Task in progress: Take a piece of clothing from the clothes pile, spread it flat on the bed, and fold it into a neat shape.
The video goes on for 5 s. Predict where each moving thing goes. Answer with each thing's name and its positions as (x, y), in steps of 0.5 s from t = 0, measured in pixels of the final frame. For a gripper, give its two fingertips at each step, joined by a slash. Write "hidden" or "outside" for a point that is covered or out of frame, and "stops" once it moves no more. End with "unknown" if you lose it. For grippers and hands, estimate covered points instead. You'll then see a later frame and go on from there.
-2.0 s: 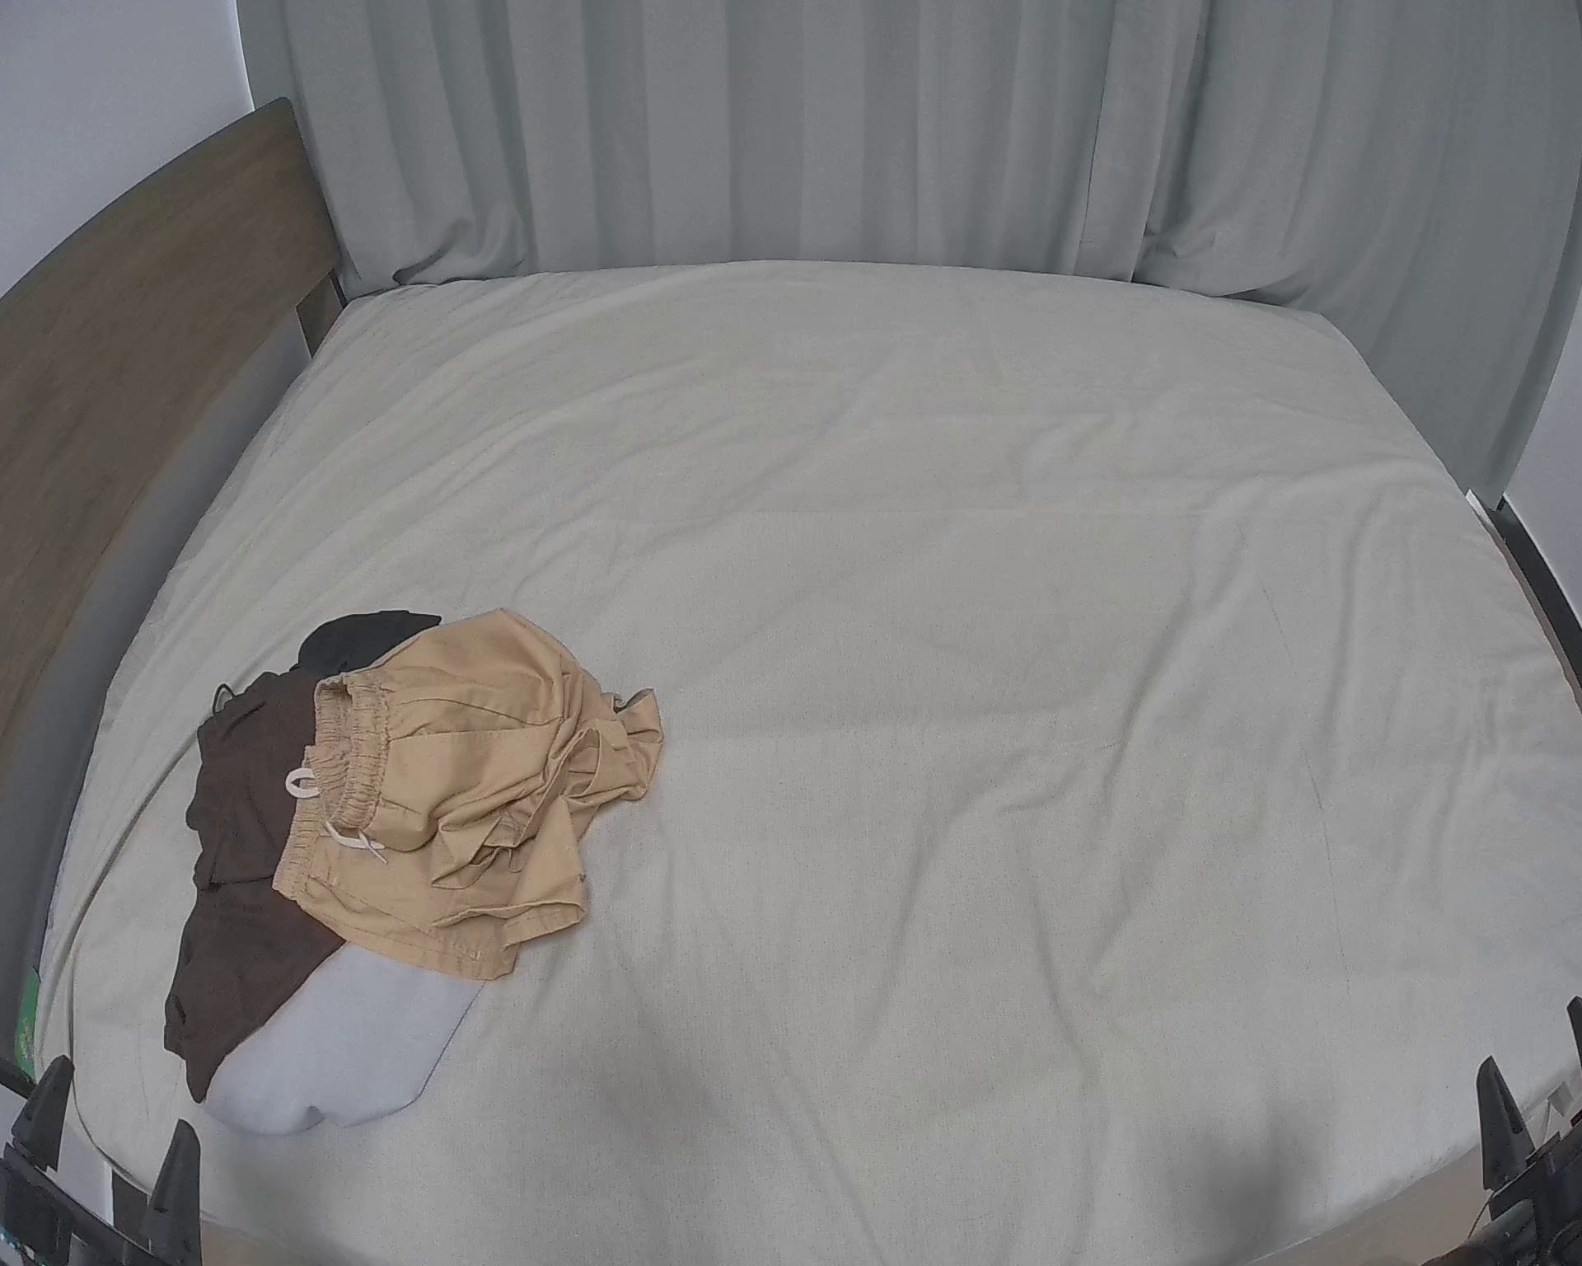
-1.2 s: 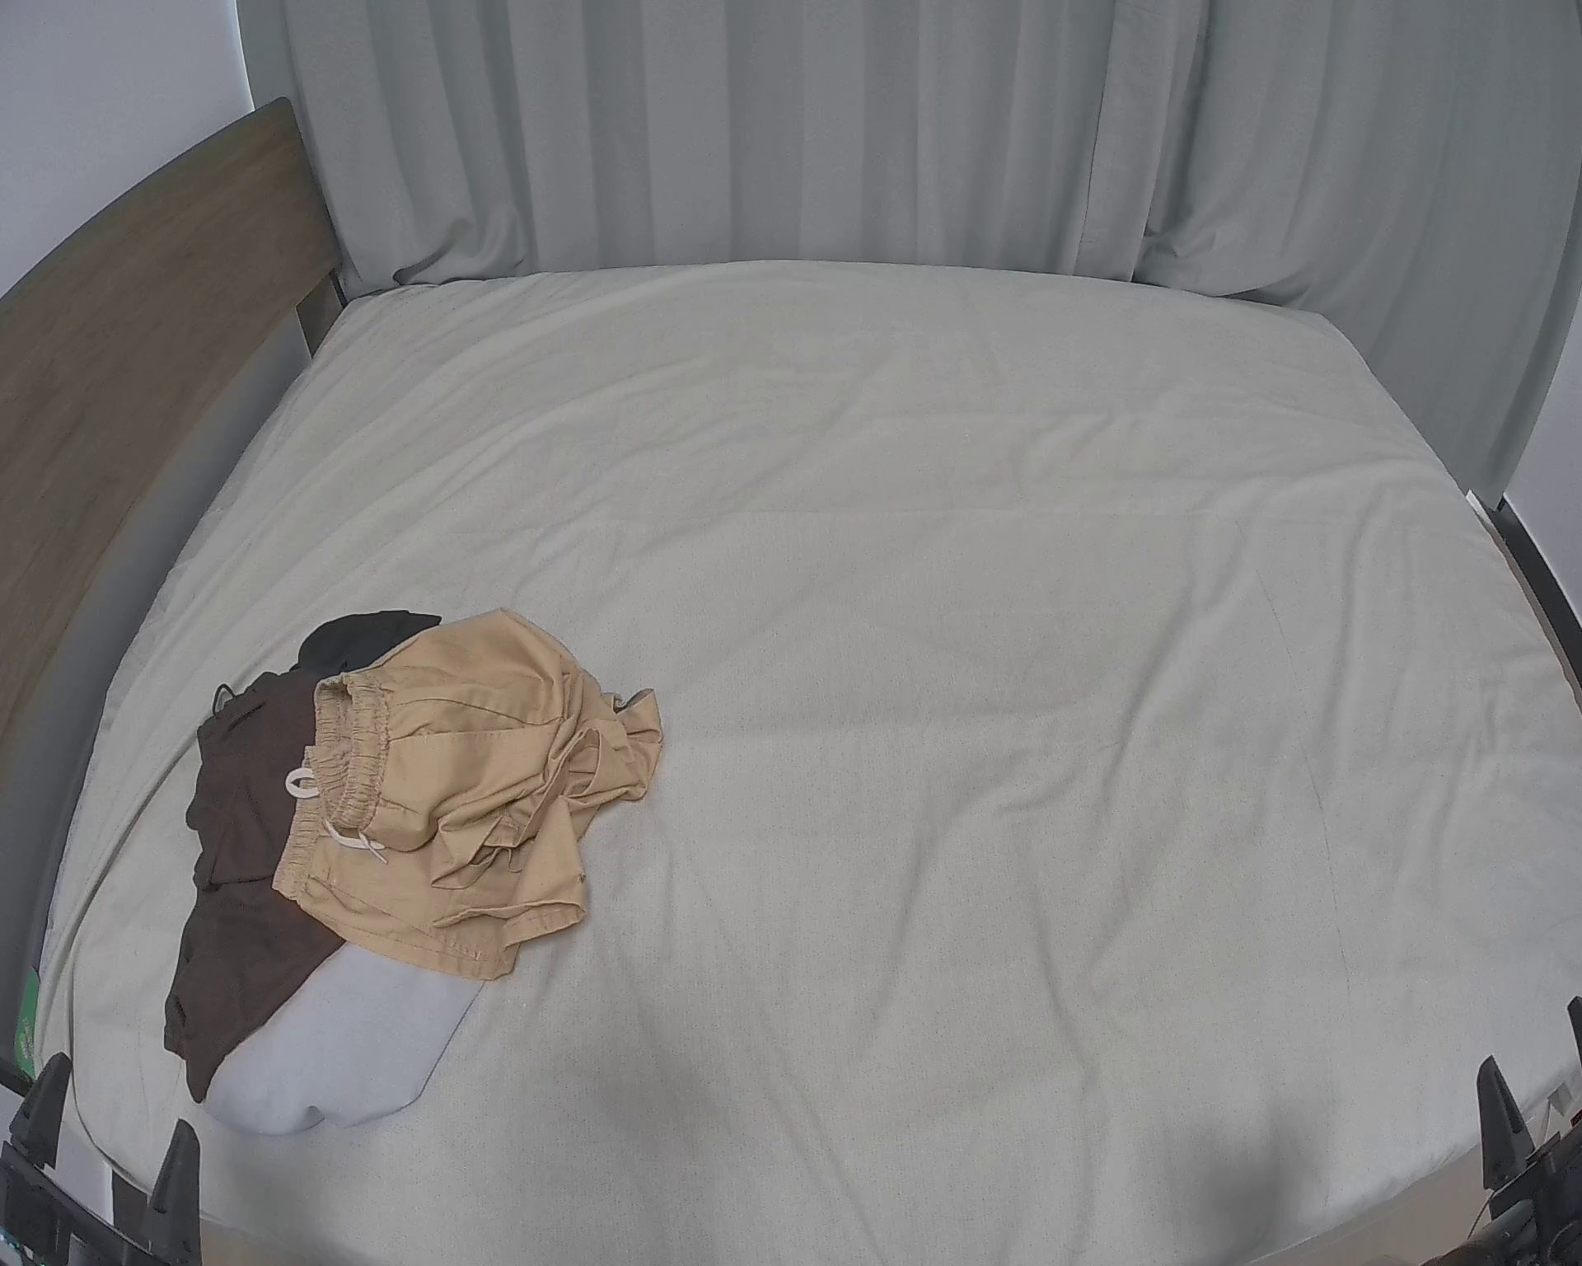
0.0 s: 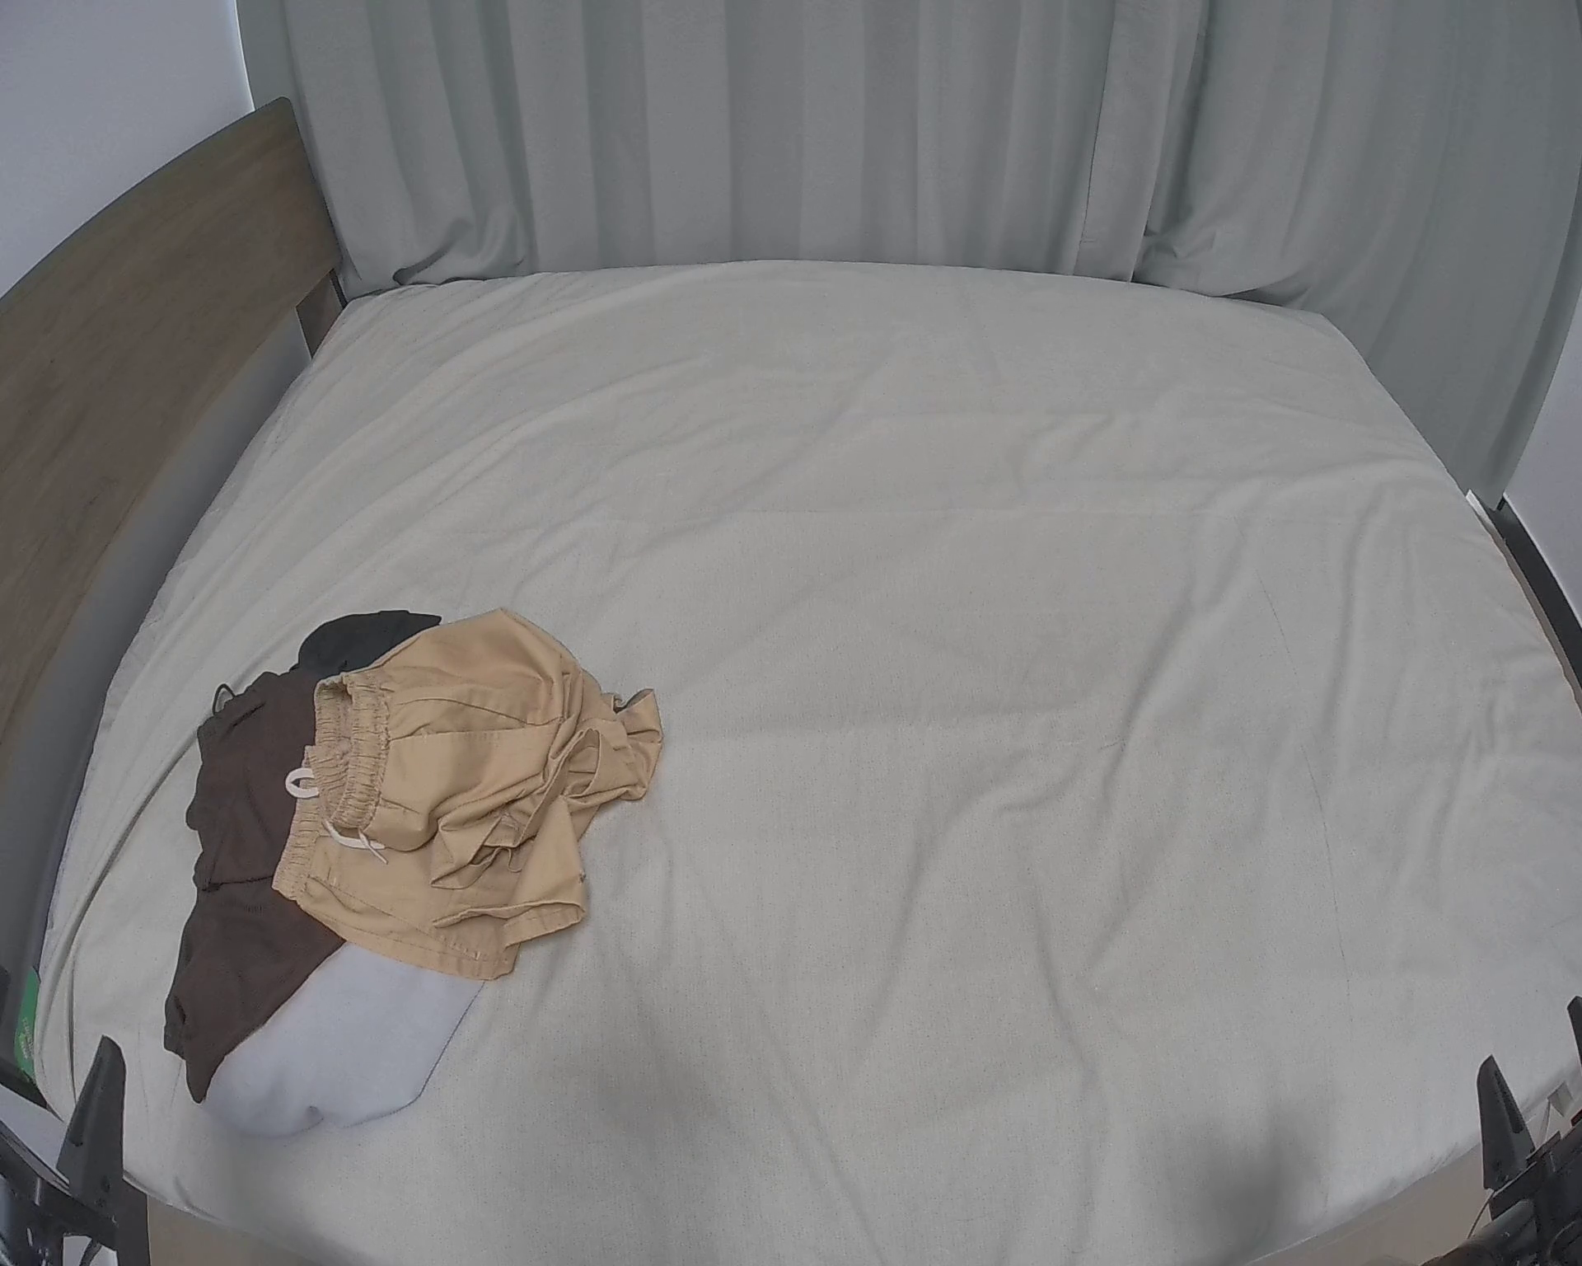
robot's left gripper: (9, 971)/(111, 1042) (32, 915)/(124, 975) (78, 881)/(162, 921) (131, 838)/(215, 866) (171, 796)/(250, 808) (200, 773)/(278, 773) (232, 737)/(312, 724) (266, 732)/(345, 717) (278, 735)/(350, 718) (305, 741)/(375, 723) (328, 735)/(397, 718)

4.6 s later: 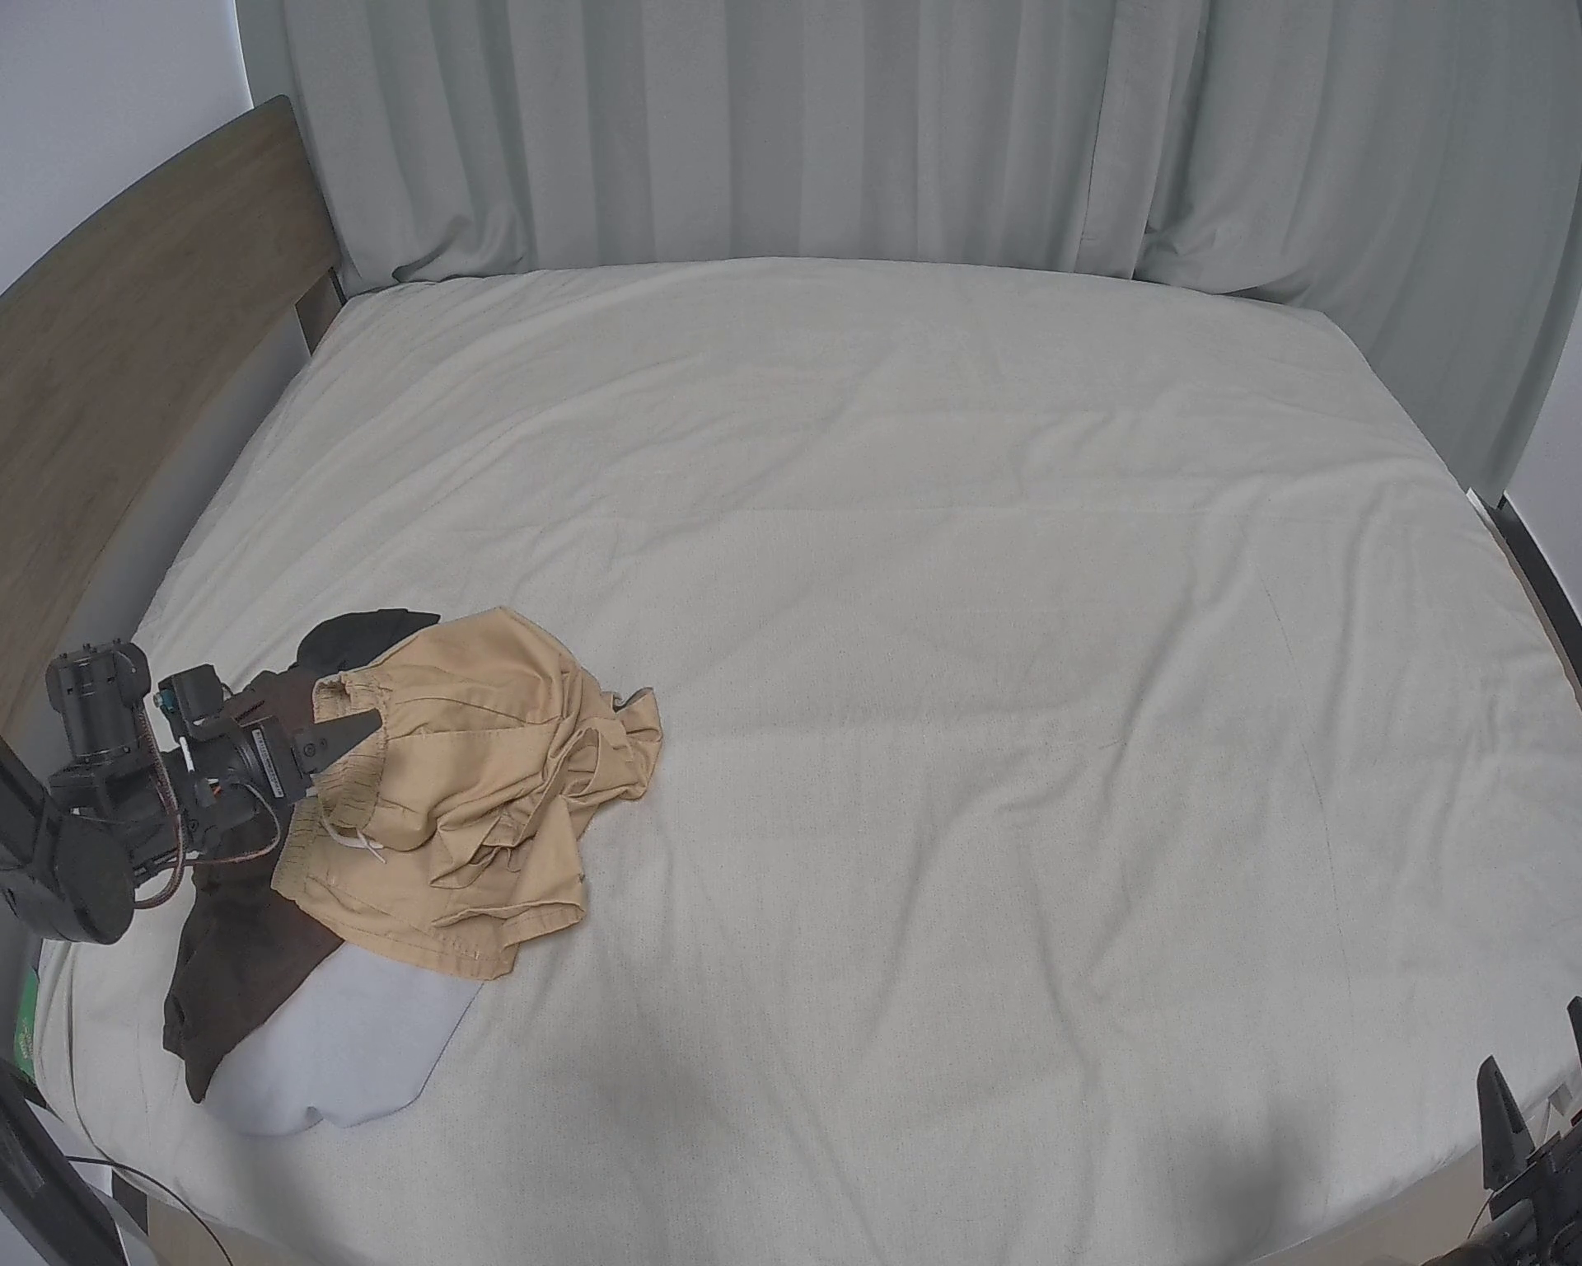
tan drawstring shorts: (465, 791) (465, 791) (465, 791) (465, 791) (465, 789) (468, 789) (478, 791) (482, 788) (483, 784) (487, 778) (494, 772)
robot's left gripper: (309, 740)/(379, 722) (337, 736)/(406, 719) (382, 729)/(450, 707) (397, 723)/(467, 702) (425, 714)/(430, 712) (418, 710)/(422, 709) (428, 687)/(432, 686) (439, 658)/(444, 657) (441, 648)/(446, 646) (419, 591)/(423, 586) (397, 558)/(400, 552)

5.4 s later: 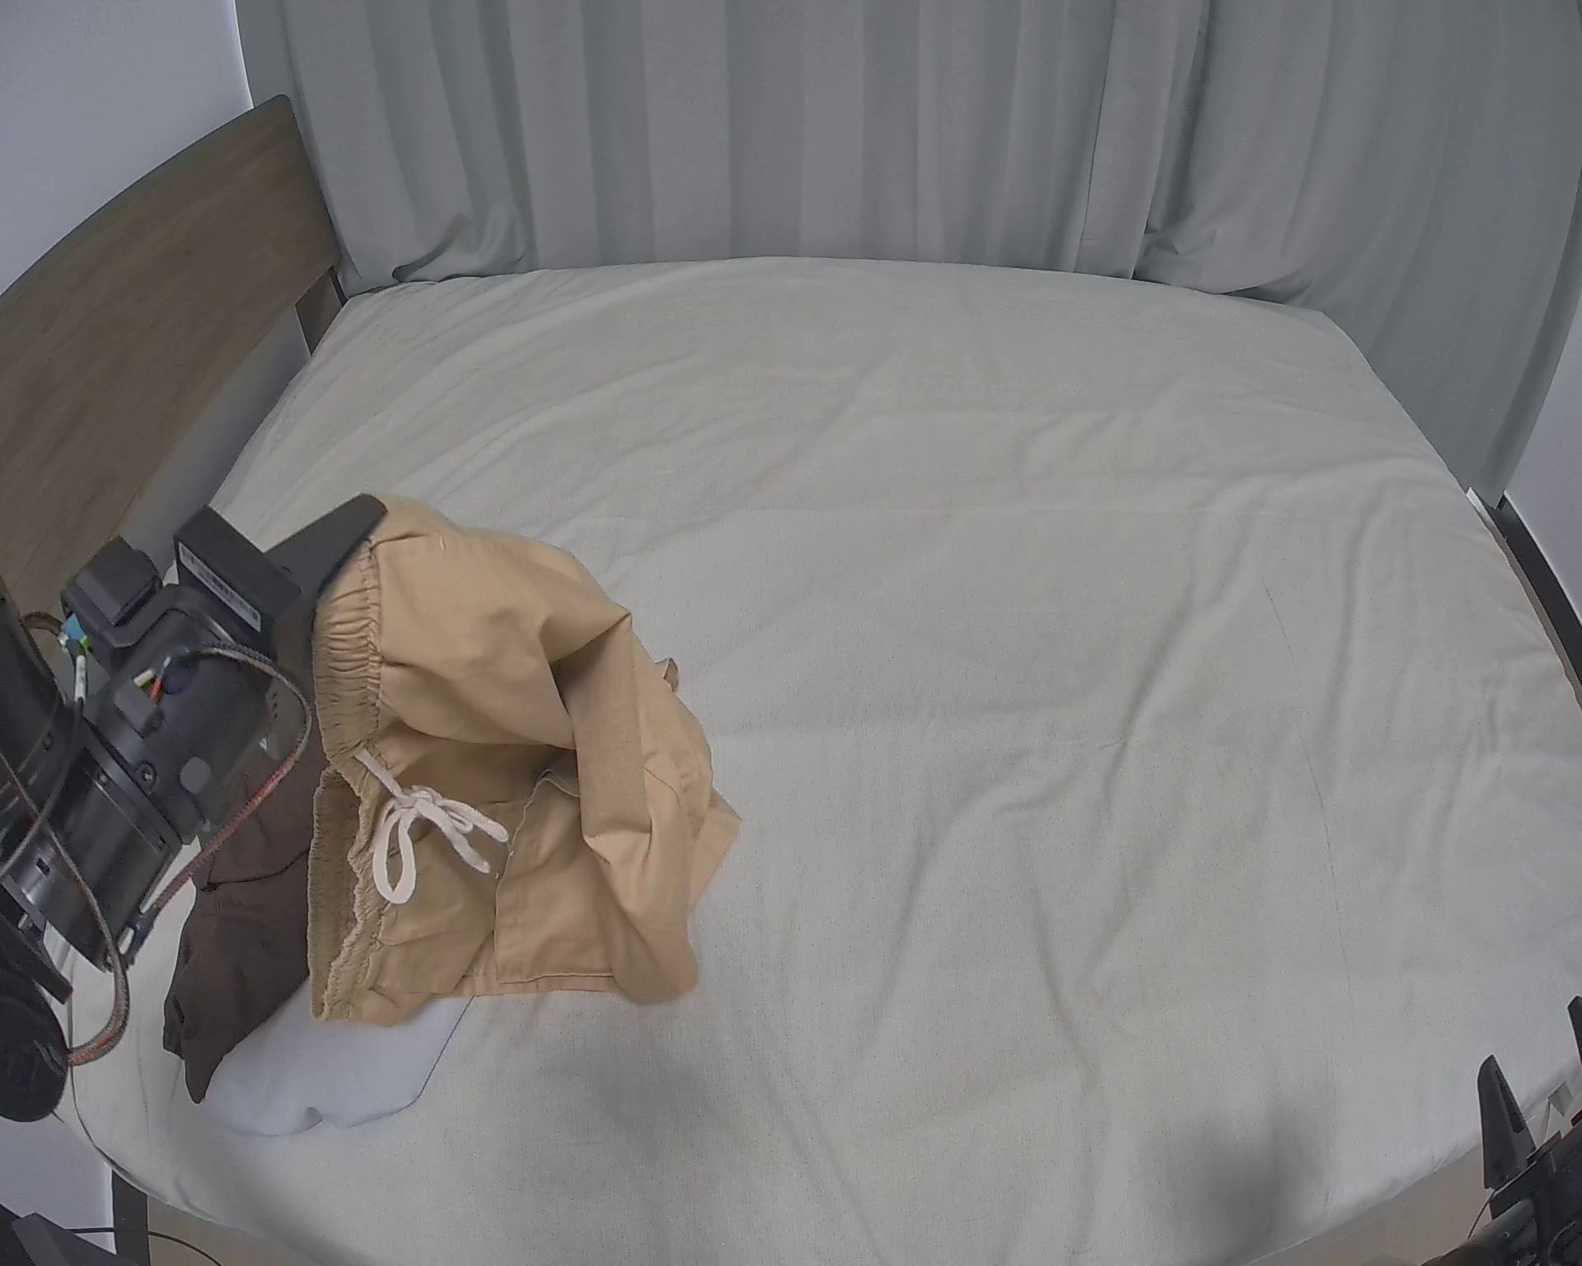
tan drawstring shorts: (504, 769) (507, 801) (591, 832) (676, 863) (754, 885) (828, 902) (881, 917) (847, 926) (830, 944) (825, 952) (818, 950)
robot's left gripper: (373, 519)/(374, 511) (359, 506)/(360, 497) (422, 591)/(425, 584) (722, 755)/(730, 751) (1151, 719)/(1163, 716) (1150, 342)/(1159, 329) (818, 701)/(824, 696) (667, 733)/(672, 729) (597, 810)/(603, 809) (568, 834)/(575, 835) (529, 844)/(535, 845)

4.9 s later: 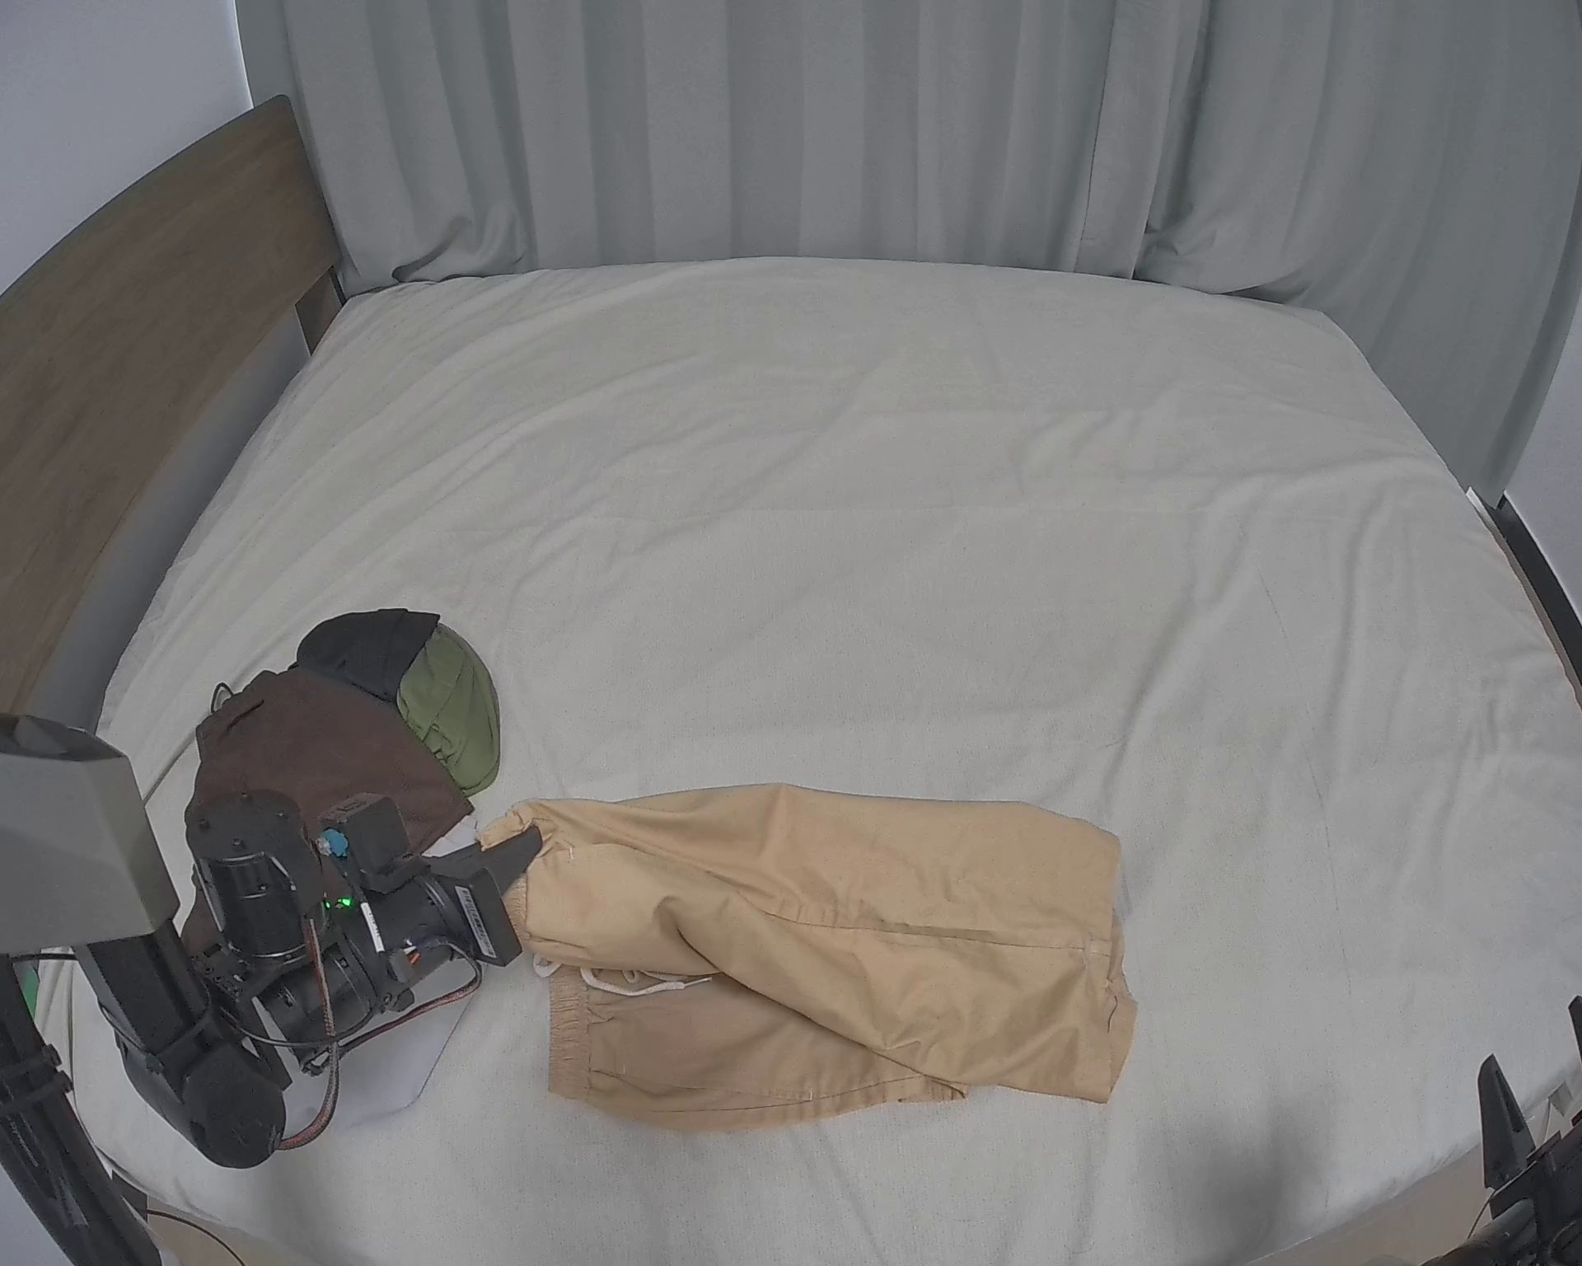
robot's right gripper: (1491, 1057)/(1575, 1000) (1491, 1058)/(1575, 1000) (1493, 1056)/(1577, 998) (1561, 990)/outside (1520, 1011)/outside (1467, 1014)/(1548, 927) (1403, 1025)/(1478, 920) (1342, 979)/(1407, 881) (1306, 958)/(1371, 883) (1267, 890)/(1328, 853) (1210, 892)/(1267, 869)

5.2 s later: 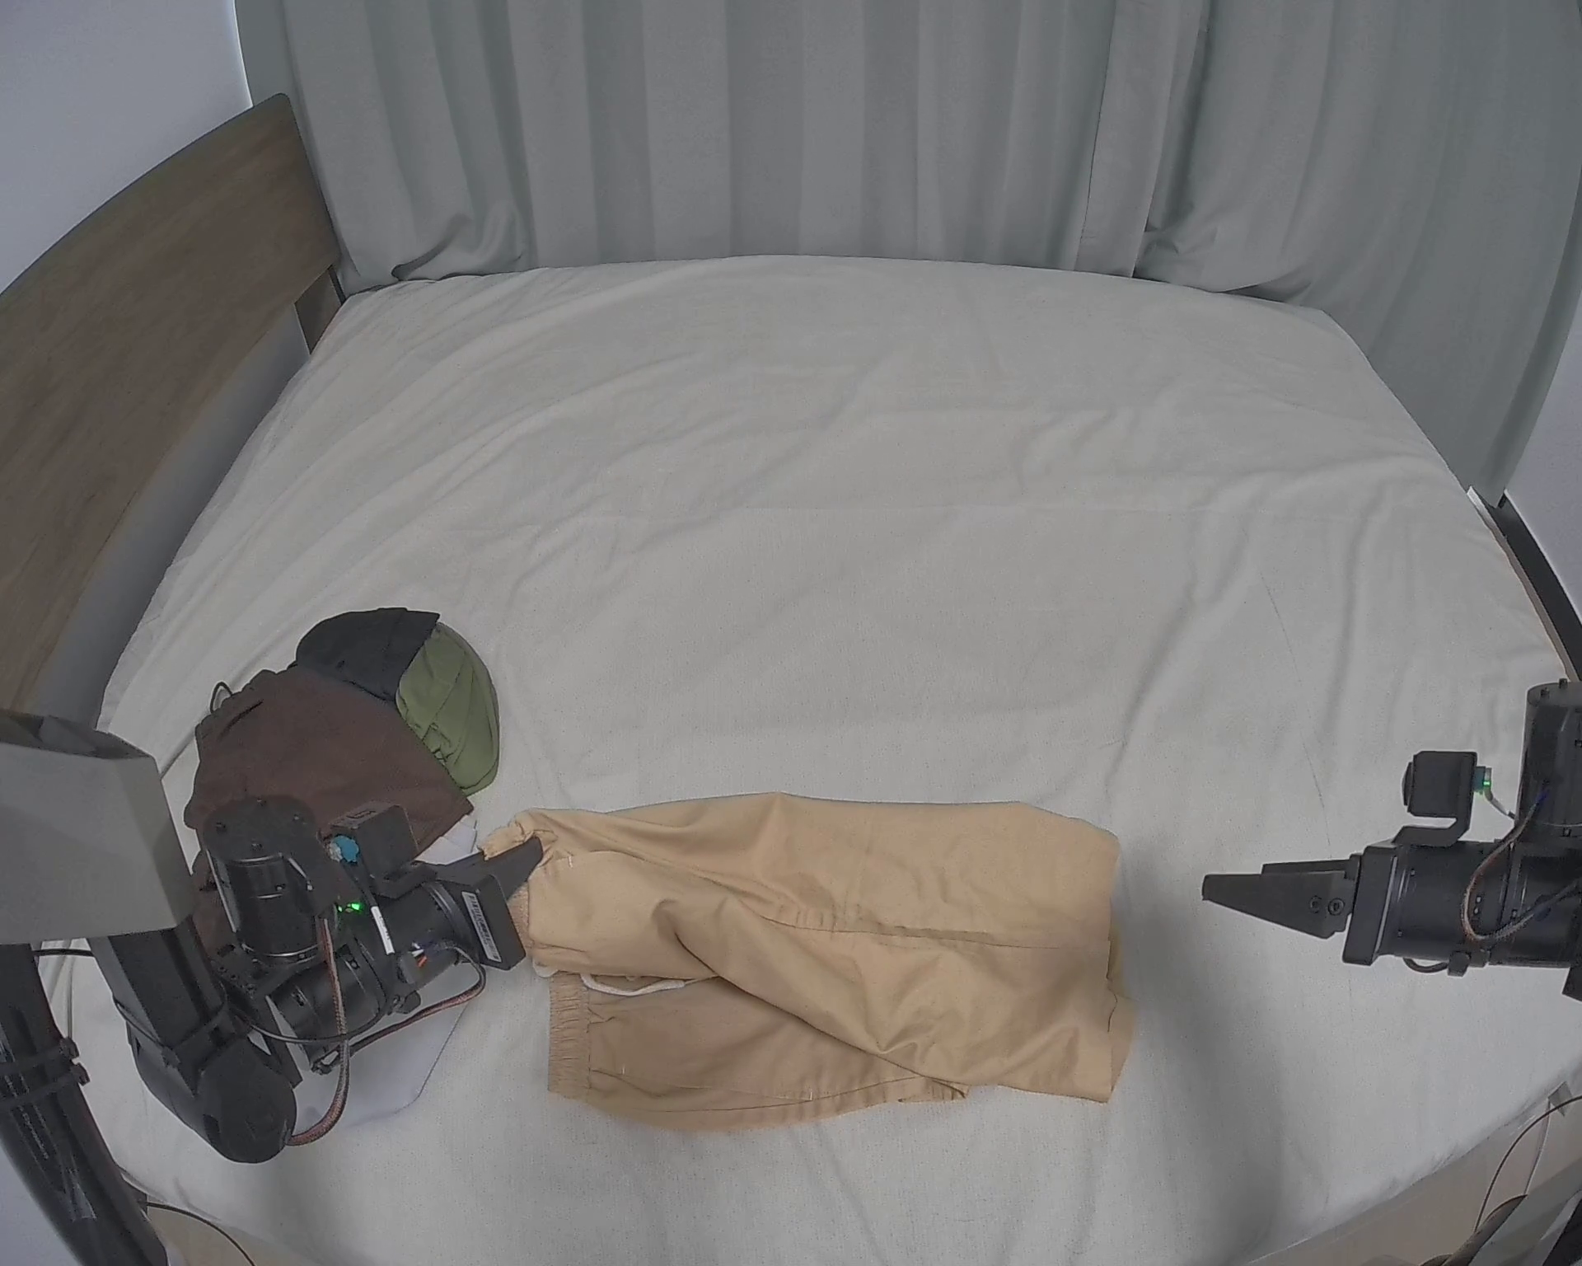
robot's right gripper: (1207, 880)/(1265, 866) (1173, 877)/(1235, 875) (1142, 899)/(1207, 902) (1118, 910)/(1184, 916) (1098, 927)/(1164, 935) (1080, 937)/(1146, 944) (1060, 928)/(1127, 938) (1033, 952)/(1101, 958) (1024, 958)/(1090, 961) (1037, 959)/(1095, 956) (1043, 942)/(1099, 939)

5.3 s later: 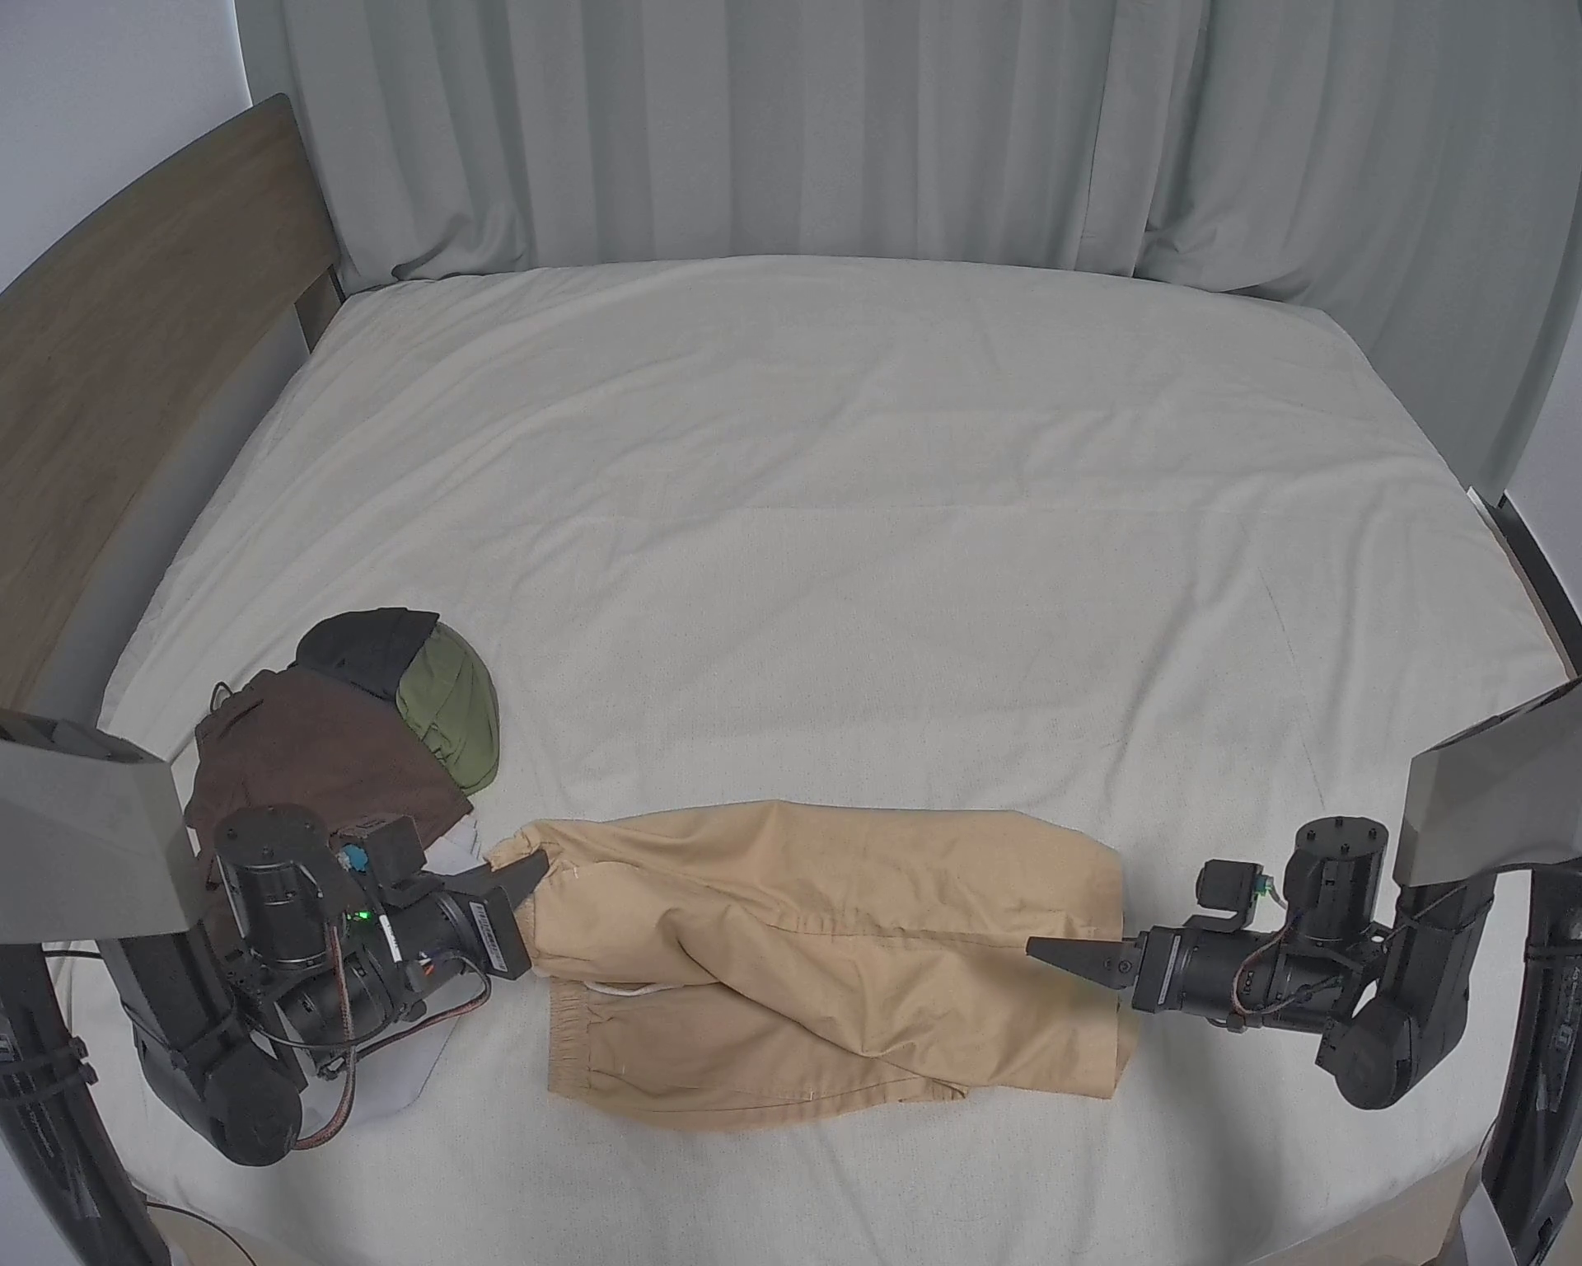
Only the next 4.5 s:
tan drawstring shorts: (818, 957) (821, 954) (826, 954) (822, 957) (818, 957) (818, 956) (819, 954) (820, 951) (819, 938) (818, 925)
robot's left gripper: (539, 861)/(545, 862) (539, 863)/(545, 863) (536, 859)/(542, 860) (537, 860)/(543, 861) (540, 866)/(546, 867) (540, 865)/(546, 866) (539, 864)/(546, 864) (539, 859)/(545, 860) (536, 825)/(542, 826) (530, 778)/(536, 779)
robot's right gripper: (1032, 939)/(1089, 937) (1071, 943)/(1073, 943) (1107, 952)/(1109, 952) (1082, 961)/(1110, 954) (1045, 946)/(1095, 936) (1016, 957)/(1068, 943) (1029, 951)/(1050, 945) (1041, 935)/(1043, 935) (1057, 891)/(1060, 890) (1063, 847)/(1065, 846)

